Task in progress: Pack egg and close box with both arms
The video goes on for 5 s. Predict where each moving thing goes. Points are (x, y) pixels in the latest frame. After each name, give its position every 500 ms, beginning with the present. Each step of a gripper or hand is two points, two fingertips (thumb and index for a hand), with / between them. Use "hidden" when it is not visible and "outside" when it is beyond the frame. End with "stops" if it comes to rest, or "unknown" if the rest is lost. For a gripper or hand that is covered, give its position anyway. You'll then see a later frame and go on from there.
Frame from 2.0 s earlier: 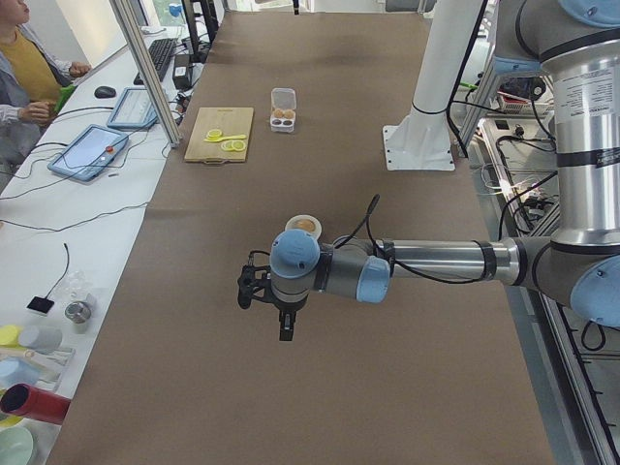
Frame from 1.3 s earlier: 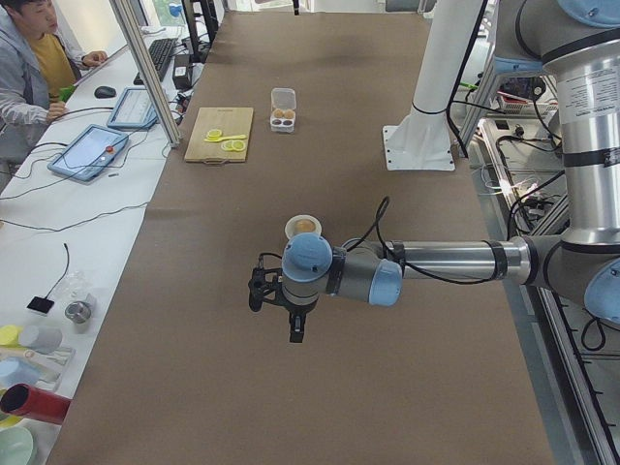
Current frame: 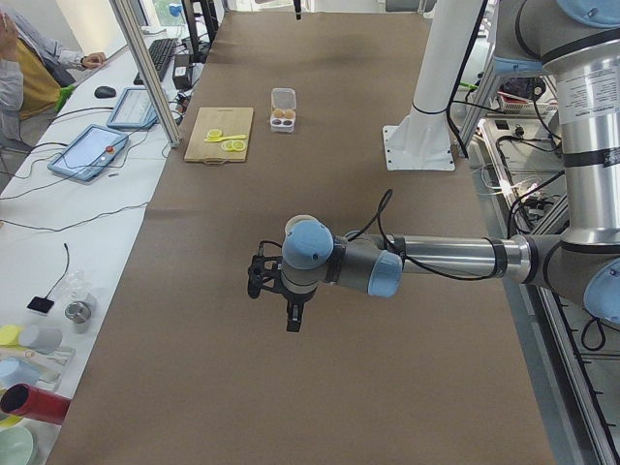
hand on the left: (10, 24)/(5, 14) (14, 33)/(14, 21) (18, 39)/(22, 26) (23, 38)/(26, 26) (28, 37)/(30, 25) (40, 45)/(41, 37) (75, 85)/(79, 91) stops
hand on the right: (98, 65)/(105, 61) (98, 62)/(106, 58) (99, 60)/(107, 55) (100, 60)/(108, 55) (102, 60)/(109, 55) (97, 55)/(103, 50) (72, 30)/(69, 24) (49, 20)/(48, 10) (40, 18)/(39, 5) stops
robot's left gripper: (292, 323)/(296, 288) (285, 295)/(288, 262) (287, 258)/(289, 231) (290, 238)/(294, 219) (297, 232)/(301, 217) (297, 230)/(301, 216) (298, 230)/(302, 217) (301, 232)/(304, 219) stops

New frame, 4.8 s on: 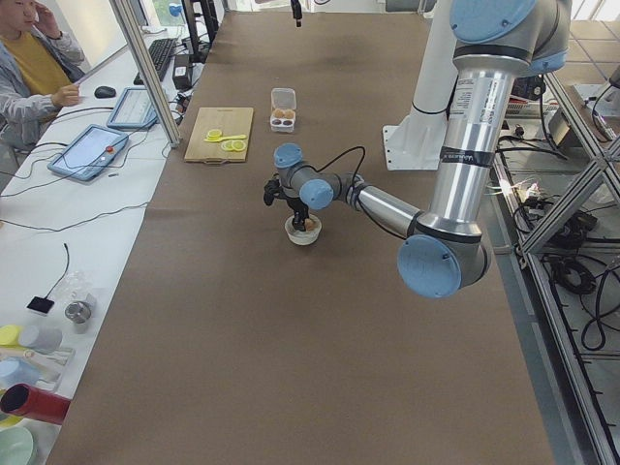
brown egg: (308, 224) (309, 220) (309, 216) (298, 187) (288, 161) (277, 136) (268, 113) (277, 111) (280, 113) (283, 116) (285, 118)
robot's left gripper: (303, 231)/(306, 218) (304, 230)/(306, 221) (305, 222)/(307, 213) (297, 201)/(299, 191) (278, 148)/(281, 138) (265, 129)/(270, 121) (267, 119)/(272, 111) (274, 116)/(280, 109) (279, 116)/(285, 111) (281, 116)/(286, 111) (284, 117)/(290, 112)

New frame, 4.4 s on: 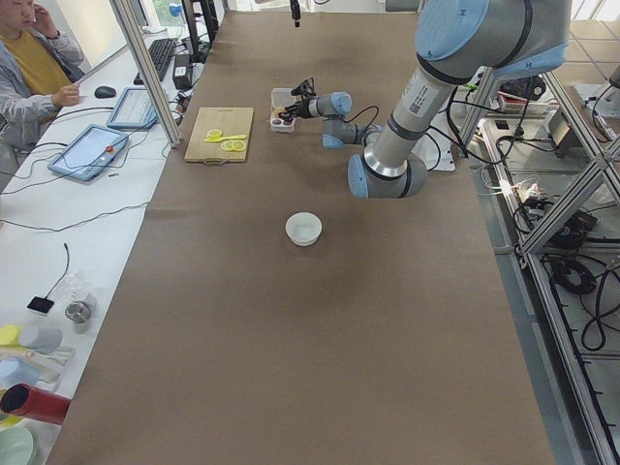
robot's left gripper: (280, 116)/(285, 110) (283, 117)/(289, 112) (285, 114)/(291, 109) (284, 113)/(297, 103) (275, 104)/(288, 91) (261, 108)/(262, 105) (242, 122)/(242, 122) (237, 145)/(237, 145) (238, 152)/(238, 152) stops
robot's right gripper: (297, 24)/(294, 16) (297, 24)/(294, 16) (297, 24)/(294, 16) (297, 24)/(294, 15) (295, 25)/(292, 17) (290, 42)/(288, 33) (289, 68)/(289, 61) (288, 81)/(288, 81) (285, 91)/(285, 91) (284, 93)/(284, 93) (285, 99)/(285, 99)

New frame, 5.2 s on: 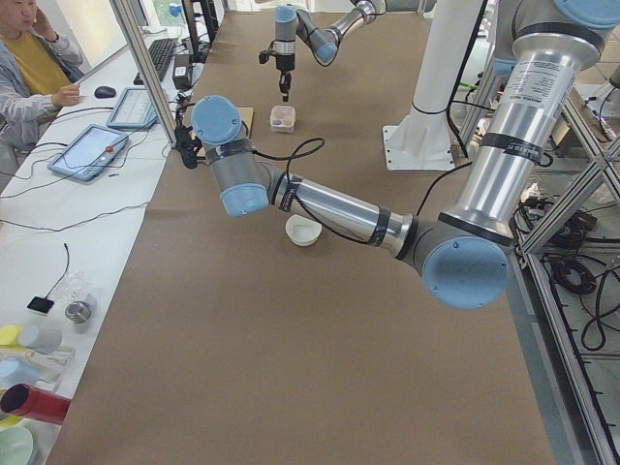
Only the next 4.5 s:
hand on the left: (76, 85)/(79, 91) (76, 85)/(80, 91) (78, 84)/(82, 90) (82, 82)/(87, 87) (86, 79)/(93, 83) (92, 82)/(101, 85) (99, 88)/(110, 88) stops
hand on the right: (36, 26)/(36, 11) (36, 27)/(38, 12) (45, 31)/(48, 18) (72, 40)/(77, 31) (99, 49)/(106, 44) (109, 44)/(117, 39) (115, 34)/(123, 28) (118, 29)/(126, 23) stops
robot's left gripper: (236, 150)/(236, 150) (235, 156)/(235, 156) (230, 197)/(230, 197) (240, 285)/(240, 285) (264, 337)/(264, 337) (288, 353)/(289, 349) (290, 363)/(293, 330) (292, 362)/(294, 325) stops
robot's right gripper: (285, 101)/(285, 101) (278, 83)/(278, 83) (273, 47)/(273, 47) (281, 30)/(281, 30) (291, 23)/(291, 23) (296, 13)/(296, 12) (297, 14)/(297, 6) stops

